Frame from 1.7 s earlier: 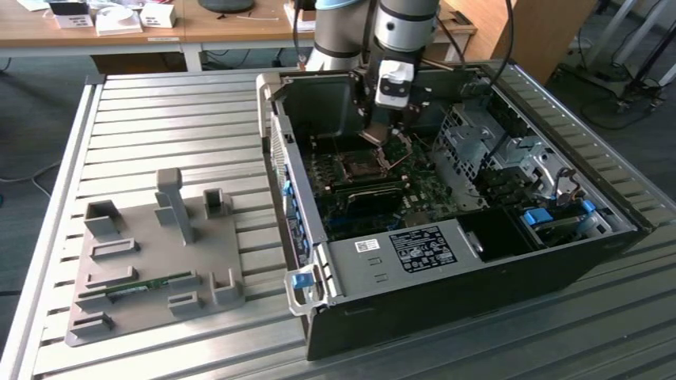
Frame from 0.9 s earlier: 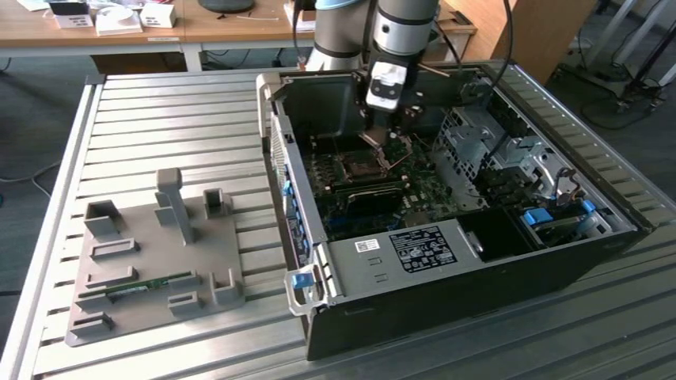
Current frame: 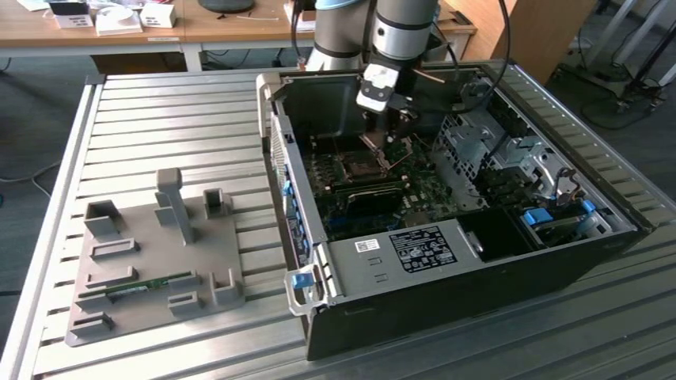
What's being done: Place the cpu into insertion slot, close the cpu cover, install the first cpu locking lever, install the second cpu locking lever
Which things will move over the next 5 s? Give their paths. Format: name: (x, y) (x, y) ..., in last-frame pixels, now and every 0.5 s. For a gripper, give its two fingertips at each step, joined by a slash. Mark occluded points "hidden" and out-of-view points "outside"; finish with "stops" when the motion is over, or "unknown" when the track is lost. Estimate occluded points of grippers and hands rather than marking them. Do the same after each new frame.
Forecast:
gripper: (389, 146)/(374, 132) (388, 148)/(375, 133) (388, 150)/(376, 135) (387, 152)/(377, 136) (386, 154)/(378, 137) (386, 154)/(378, 137) (381, 155)/(374, 138) stops

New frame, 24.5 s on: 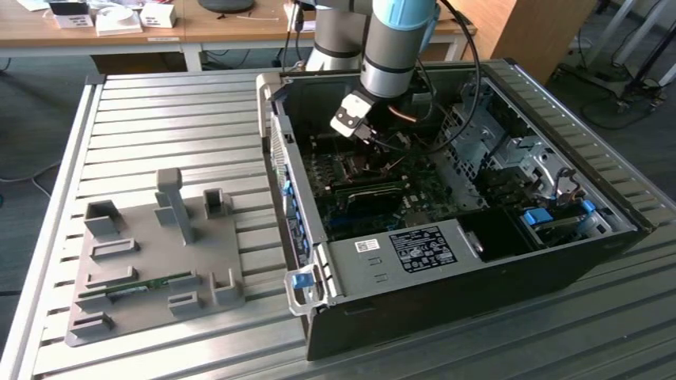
gripper: (371, 172)/(363, 156) (371, 172)/(363, 156) (372, 174)/(362, 153) (372, 173)/(362, 153) (373, 170)/(363, 149) (373, 167)/(364, 146) (373, 167)/(364, 146) (373, 167)/(364, 147) (371, 164)/(365, 152) (369, 160)/(367, 156) (368, 158)/(368, 158)

